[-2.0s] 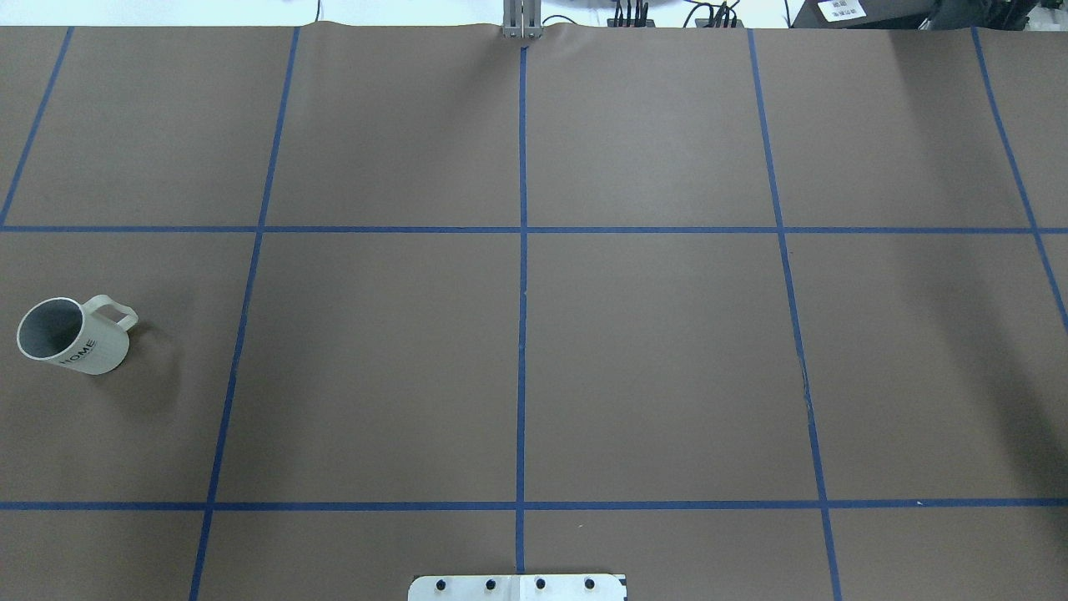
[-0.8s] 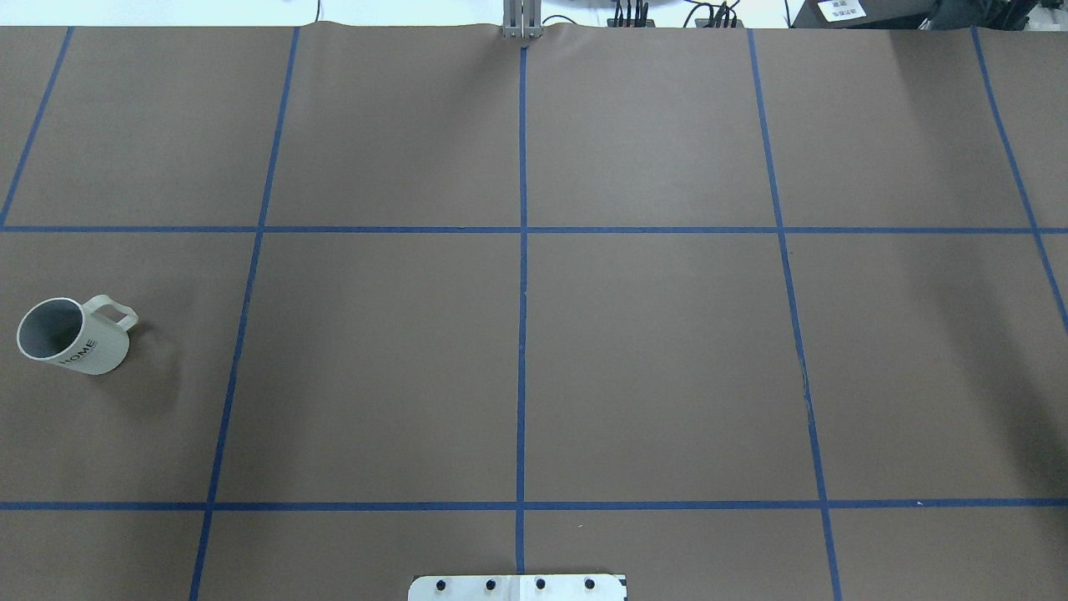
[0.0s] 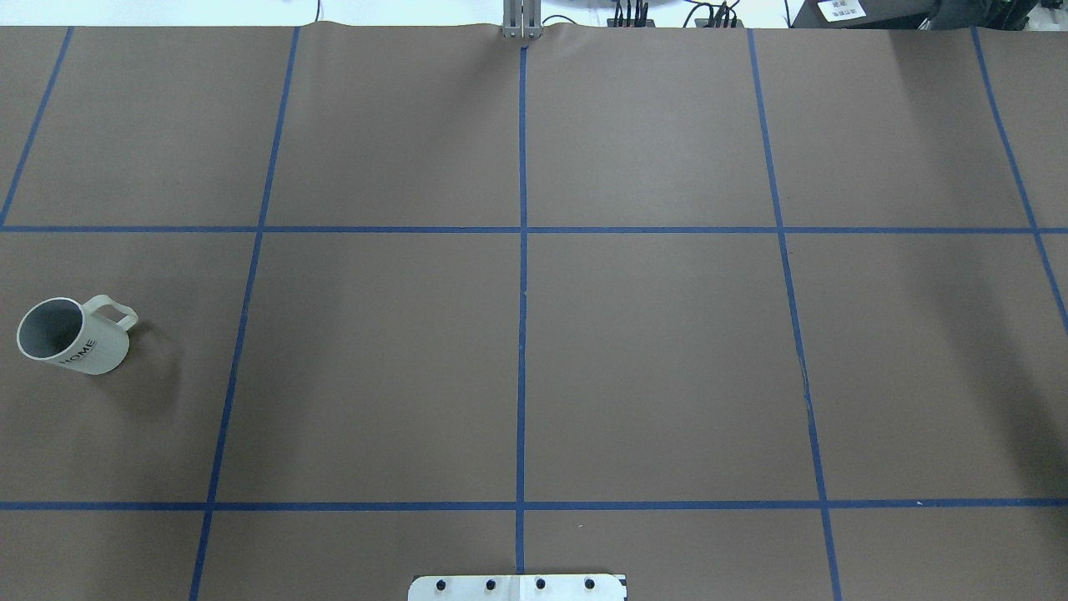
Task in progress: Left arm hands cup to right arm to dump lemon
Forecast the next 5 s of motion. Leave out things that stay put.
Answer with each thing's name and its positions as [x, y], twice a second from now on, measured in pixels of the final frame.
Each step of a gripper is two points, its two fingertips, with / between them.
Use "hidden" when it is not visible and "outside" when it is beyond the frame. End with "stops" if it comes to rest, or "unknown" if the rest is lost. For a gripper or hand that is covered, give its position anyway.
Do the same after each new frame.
white HOME mug: [77, 336] [77, 336] [77, 336] [77, 336] [77, 336] [77, 336] [80, 332] [110, 298] [162, 252] [269, 228] [392, 234]
robot's left gripper: outside outside outside/[7, 339] outside/[29, 320] outside/[47, 323] [12, 314]/[55, 329] [37, 322]/[49, 326] [61, 304]/[64, 304] [111, 259]/[114, 258] [229, 223]/[232, 223] [355, 240]/[358, 239]
robot's right gripper: outside outside outside outside outside outside outside outside outside [951, 224]/[996, 197] [800, 207]/[849, 182]

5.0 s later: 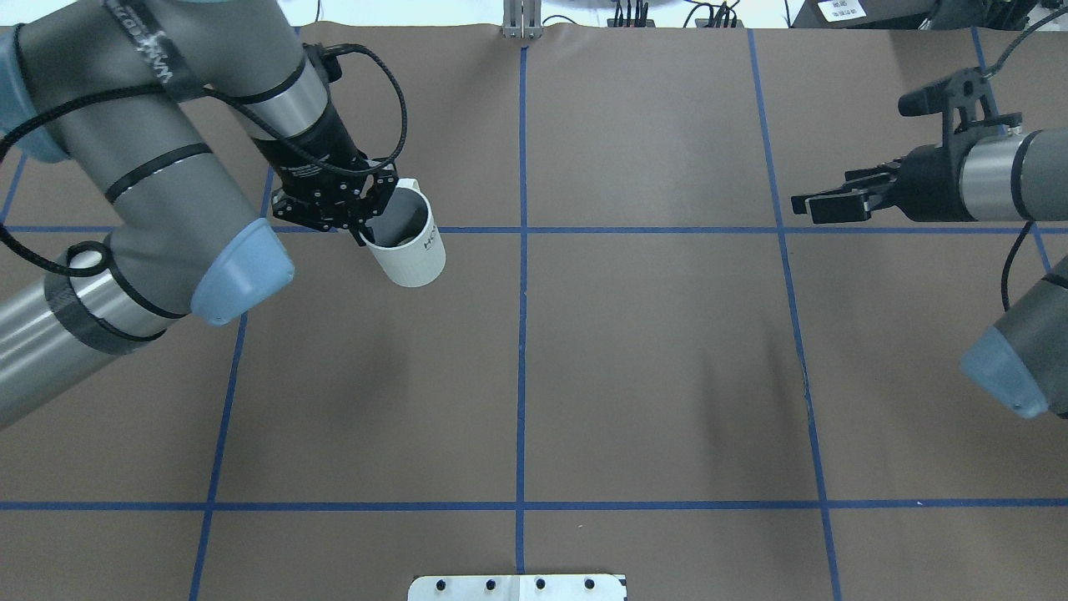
white HOME mug: [404, 235] [469, 228] [479, 213] [496, 208] [512, 215] [526, 230] [541, 245] [550, 257] [555, 265] [560, 271] [564, 275]
yellow-green lemon: hidden [472, 236] [481, 220] [497, 215] [512, 223] [526, 238] [541, 254] [550, 265] [555, 274] [560, 282] [563, 288]
robot's left gripper: [367, 239]/[370, 238] [433, 232]/[436, 231] [444, 214]/[447, 213] [457, 209]/[460, 208] [485, 219]/[488, 218] [501, 239]/[504, 237] [510, 250]/[513, 249] [517, 262]/[520, 260] [524, 275]/[527, 274] [526, 280]/[529, 279] [532, 291]/[535, 289]
robot's right gripper: [788, 206]/[838, 182] [678, 249]/[731, 222] [591, 301]/[649, 272] [549, 322]/[613, 293] [523, 312]/[589, 287] [519, 303]/[587, 280] [519, 302]/[588, 279] stops

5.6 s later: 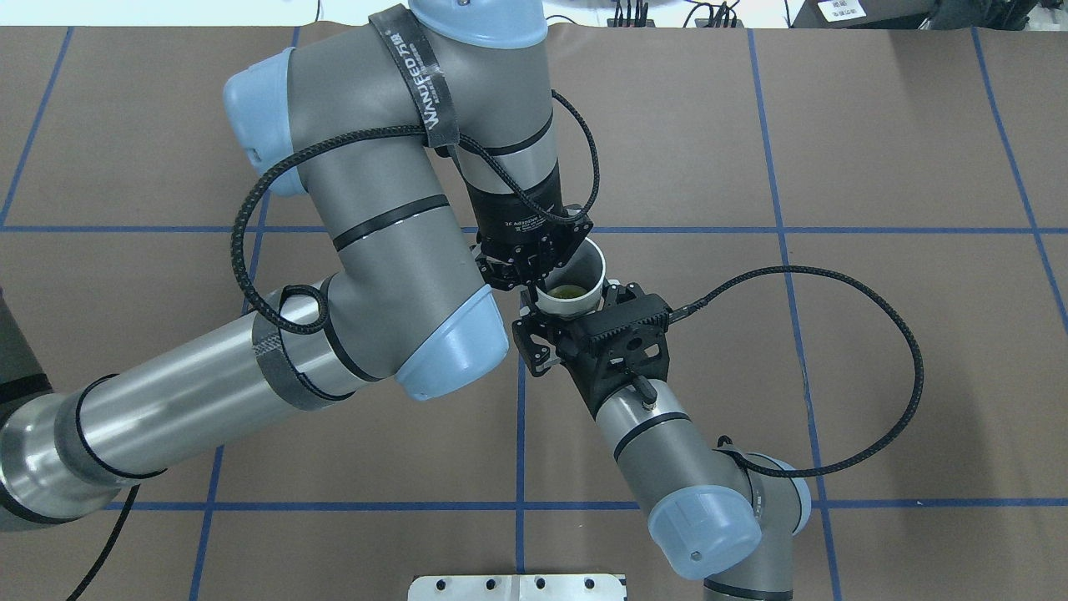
white HOME mug: [569, 279] [569, 280] [592, 268] [756, 238] [921, 246] [1026, 270] hidden hidden hidden hidden hidden
robot's left gripper: [535, 294]/[538, 293] [529, 294]/[551, 285] [483, 254]/[563, 213] [472, 251]/[552, 209] [462, 260]/[540, 217] [466, 266]/[543, 222] [465, 271]/[542, 227] stops
robot's right gripper: [526, 294]/[592, 273] [531, 295]/[592, 275] [553, 286]/[615, 267] [707, 249]/[766, 239] [877, 251]/[924, 249] [1045, 273]/outside outside outside outside outside outside

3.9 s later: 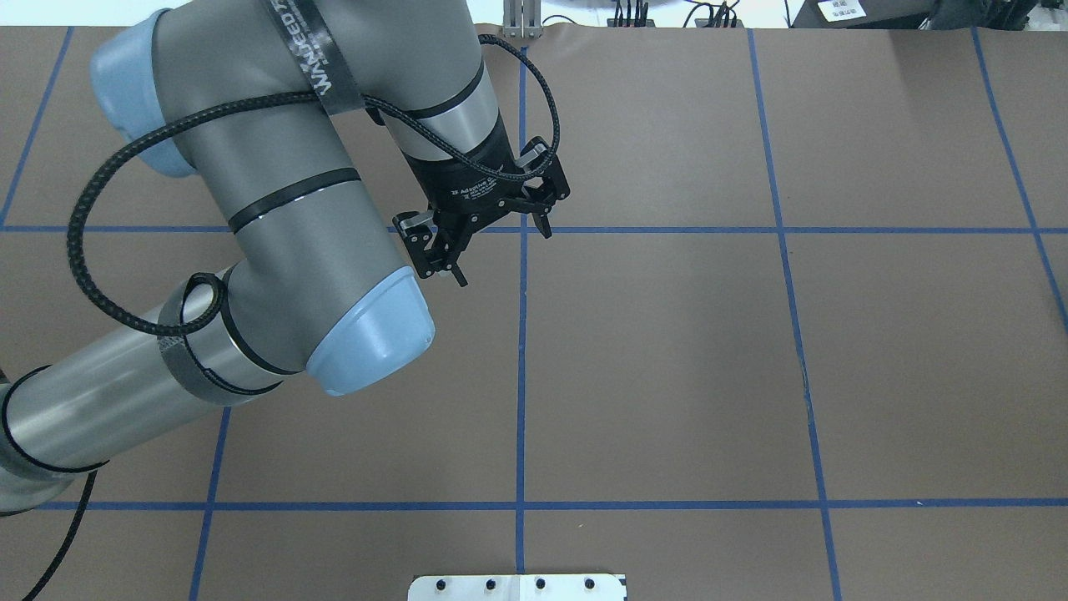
white HOME mug: hidden hidden hidden hidden hidden hidden hidden hidden hidden [1020, 219] [914, 209]
robot's right gripper: outside outside outside outside outside outside outside outside outside outside/[1031, 234] [891, 191]/[896, 211]

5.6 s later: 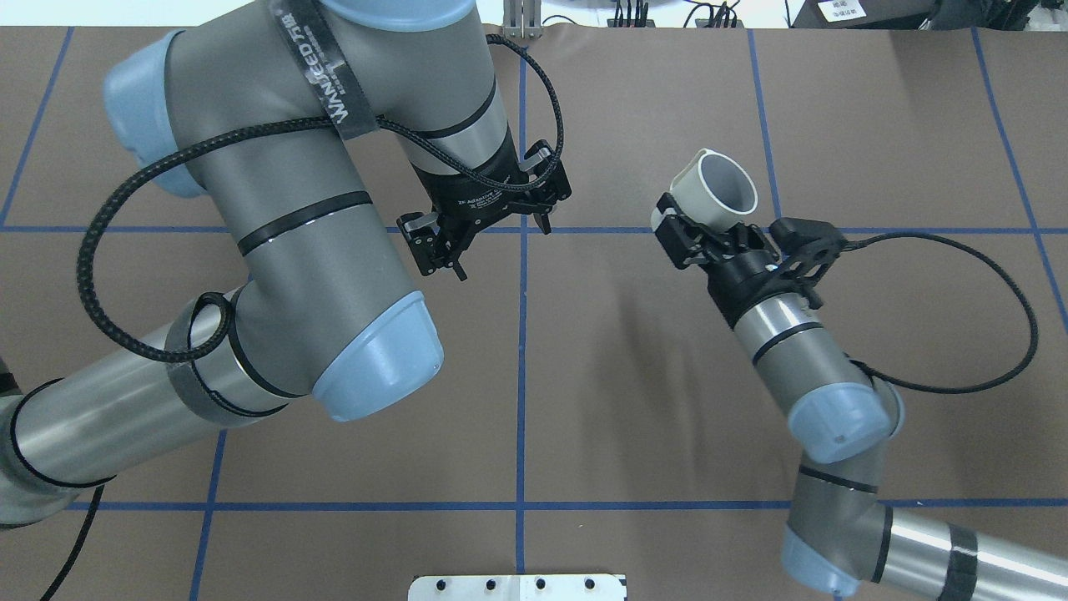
white HOME mug: [708, 192] [640, 230] [587, 264] [573, 275] stops
robot's left gripper: [465, 269]/[541, 227] [462, 262]/[537, 220] [472, 261]/[547, 221] [488, 273]/[559, 235] [493, 274]/[557, 242] [508, 280]/[553, 258] [520, 288]/[550, 274] [524, 294]/[554, 280] stops
robot's right gripper: [665, 201]/[711, 207] [568, 260]/[629, 256] [539, 278]/[603, 272] [535, 278]/[599, 272] stops

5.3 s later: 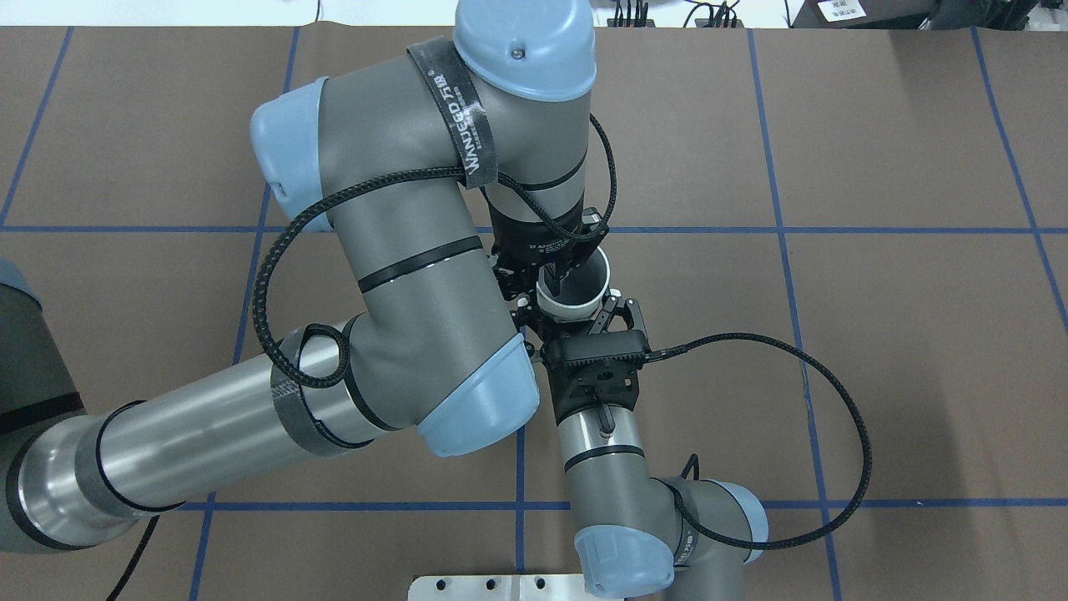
white HOME mug: [572, 279] [574, 279] [576, 280] [578, 276] [579, 252] [516, 247] [392, 261] [268, 275] [197, 289] [149, 303] [100, 318]
robot's left gripper: [531, 297]/[552, 287] [532, 298]/[550, 290] [538, 298]/[546, 294] [543, 296]/[547, 295] [549, 273]/[552, 271] [501, 258]/[505, 257] [356, 293]/[359, 292] [230, 283]/[233, 283] [101, 285]/[104, 285] [57, 288]/[60, 288] [50, 309]/[53, 309]
robot's right gripper: [531, 283]/[596, 276] [532, 282]/[597, 276] [532, 282]/[597, 276] [531, 290]/[603, 282] [534, 299]/[605, 290] [557, 303]/[626, 293] [605, 274]/[667, 264] [682, 241]/[740, 229] [846, 211]/[902, 194] [1021, 220]/outside outside

